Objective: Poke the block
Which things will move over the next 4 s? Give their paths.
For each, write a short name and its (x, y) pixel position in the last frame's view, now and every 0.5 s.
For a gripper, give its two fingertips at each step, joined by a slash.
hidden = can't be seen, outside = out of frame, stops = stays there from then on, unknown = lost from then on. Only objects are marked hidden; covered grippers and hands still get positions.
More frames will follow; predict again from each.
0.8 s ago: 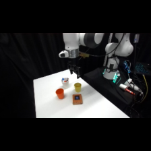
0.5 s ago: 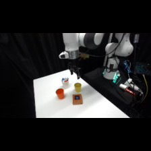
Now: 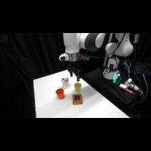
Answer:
black robot gripper: (71, 76)/(78, 81) (74, 82)/(78, 85) (75, 87)/(77, 88) (76, 91)/(77, 92) (77, 95)/(78, 95) (77, 97)/(78, 98) (77, 97)/(78, 98) (78, 95)/(79, 95) (77, 89)/(78, 90)

